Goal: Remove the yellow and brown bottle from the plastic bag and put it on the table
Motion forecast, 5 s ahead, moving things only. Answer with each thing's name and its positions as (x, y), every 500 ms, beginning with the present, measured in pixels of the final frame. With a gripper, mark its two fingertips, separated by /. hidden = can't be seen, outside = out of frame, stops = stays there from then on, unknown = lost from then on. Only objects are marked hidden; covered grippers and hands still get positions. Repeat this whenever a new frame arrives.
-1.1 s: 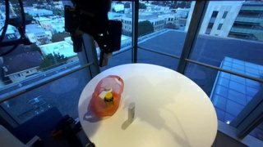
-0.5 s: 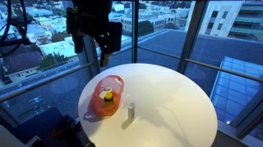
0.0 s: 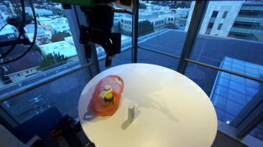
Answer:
yellow and brown bottle: (109, 100) (109, 100) (109, 100) (109, 100) (109, 100) (109, 100) (110, 101) (110, 102) (111, 102) (113, 97) (119, 95)
gripper: (107, 68)/(89, 60) (111, 73)/(96, 68) (110, 75)/(96, 69) (114, 80)/(101, 74) (117, 87)/(104, 81) (115, 94)/(103, 89) (117, 98)/(104, 93) (116, 99)/(105, 95) (115, 98)/(109, 96) (117, 94)/(112, 92) (122, 83)/(117, 80)

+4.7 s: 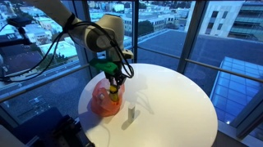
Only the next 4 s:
yellow and brown bottle: (114, 94) (124, 97) (135, 100) (143, 105) (139, 122) (136, 134) (134, 140) (137, 139) (138, 139)
gripper: (118, 89)/(112, 86) (128, 82)/(122, 79) (141, 88)/(135, 83) (148, 102)/(142, 96) (145, 121)/(139, 113) (141, 134)/(135, 125) (140, 139)/(135, 131) (144, 135)/(132, 120) (137, 112)/(123, 101)

